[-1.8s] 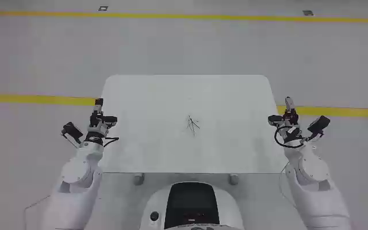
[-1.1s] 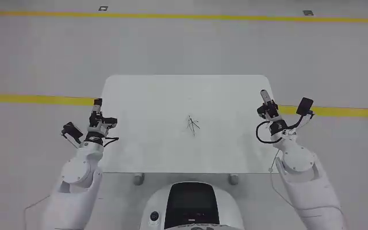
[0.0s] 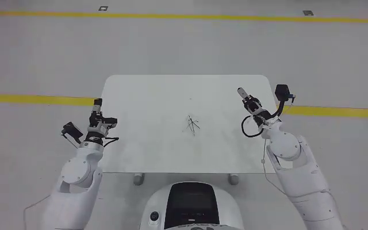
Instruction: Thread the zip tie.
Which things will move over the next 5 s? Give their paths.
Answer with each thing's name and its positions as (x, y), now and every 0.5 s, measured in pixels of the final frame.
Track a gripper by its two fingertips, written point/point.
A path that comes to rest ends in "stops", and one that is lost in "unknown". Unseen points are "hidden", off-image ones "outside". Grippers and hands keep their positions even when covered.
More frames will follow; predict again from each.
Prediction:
robot's right gripper: (238, 88)/(250, 102) (238, 88)/(250, 102) (215, 98)/(237, 104) (206, 106)/(232, 106) (197, 111)/(223, 107) (184, 121)/(210, 111) (183, 123)/(208, 115) (176, 130)/(202, 122) (177, 131)/(203, 122) (175, 129)/(201, 122) (174, 128)/(201, 121)

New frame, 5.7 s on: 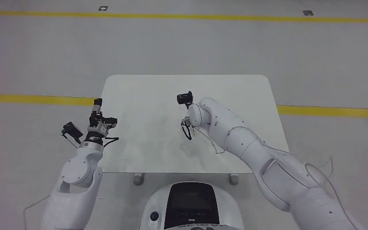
robot's right gripper: (184, 124)/(191, 122) (189, 125)/(189, 125) (189, 130)/(189, 130) (187, 134)/(187, 134) (185, 130)/(190, 129) (186, 131)/(192, 129) (187, 131)/(190, 130) (187, 132)/(191, 131) (187, 133)/(192, 132) (190, 131)/(190, 131) (189, 125)/(189, 125)

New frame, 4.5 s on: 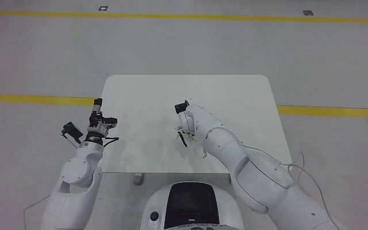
black zip tie: hidden hidden (181, 120) (176, 119) (168, 122) (166, 122) (164, 120) (165, 119) stops
robot's left gripper: (111, 119)/(97, 99) (111, 119)/(97, 99) (111, 119)/(97, 99) (111, 119)/(97, 99) (111, 119)/(97, 99) (111, 119)/(97, 99) (111, 119)/(97, 99) (111, 119)/(97, 99) (111, 119)/(97, 99) (111, 119)/(97, 99) (119, 125)/(112, 107)
robot's right gripper: (190, 131)/(190, 131) (189, 125)/(189, 125) (182, 121)/(183, 121) (178, 119)/(178, 119) (167, 122)/(167, 122) (166, 122)/(166, 122) (163, 119)/(163, 119) (163, 119)/(163, 119) (165, 116)/(165, 116) stops

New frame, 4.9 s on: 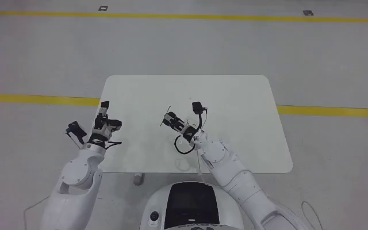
black zip tie: (165, 116) (165, 116) (163, 118) (162, 120) (161, 121) (162, 122) (163, 121) (164, 122) stops
robot's left gripper: (116, 121)/(104, 102) (122, 129)/(121, 113) (136, 137)/(137, 124) (145, 139)/(144, 126) (151, 137)/(147, 124) (152, 136)/(149, 123) (155, 136)/(151, 123) (157, 136)/(154, 123) (158, 136)/(155, 123) (158, 135)/(155, 123) (161, 133)/(159, 125)
robot's right gripper: (164, 115)/(164, 115) (164, 115)/(164, 115) (162, 116)/(162, 116) (162, 117)/(163, 117) (159, 121)/(159, 121) (161, 120)/(161, 120) (163, 120)/(163, 120) (164, 120)/(164, 120) (164, 122)/(164, 122) stops

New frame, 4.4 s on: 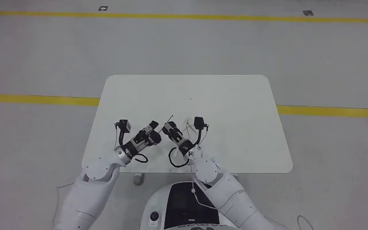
black zip tie: (165, 124) (166, 124) (166, 124) (167, 124) (166, 124) (165, 125) (163, 126) (161, 126) (155, 132) (152, 135) (153, 143)
robot's left gripper: (158, 135)/(155, 123) (160, 133)/(159, 124) (161, 132)/(160, 126) (162, 131)/(161, 127) (163, 131)/(162, 128) (162, 129)/(162, 129) (161, 130)/(161, 130) (159, 130)/(159, 130) (151, 134)/(151, 133) (147, 138)/(147, 138) (147, 146)/(147, 146)
robot's right gripper: (165, 123)/(165, 123) (166, 124)/(166, 124) (166, 123)/(167, 123) (167, 123)/(167, 123) (166, 123)/(166, 123) (165, 123)/(165, 123) (166, 121)/(170, 125) (172, 122)/(179, 130) (174, 125)/(177, 136) (172, 128)/(174, 140) (170, 133)/(171, 146)

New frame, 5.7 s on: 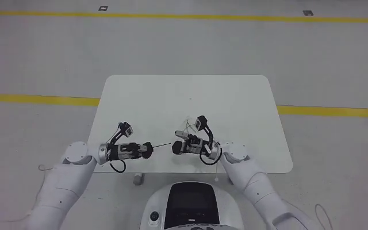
robot's left gripper: (153, 149)/(152, 149) (153, 150)/(153, 150) (153, 150)/(153, 150) (153, 150)/(153, 150) (153, 150)/(153, 150) (153, 153)/(152, 147) (151, 157)/(148, 144) (158, 161)/(155, 149) (160, 161)/(157, 148) stops
robot's right gripper: (177, 131)/(173, 147) (172, 137)/(171, 148) (169, 141)/(168, 148) (169, 144)/(169, 145) (170, 145)/(170, 145) (170, 143)/(170, 143) (169, 143)/(169, 143) (166, 142)/(166, 142) (165, 144)/(165, 145) stops

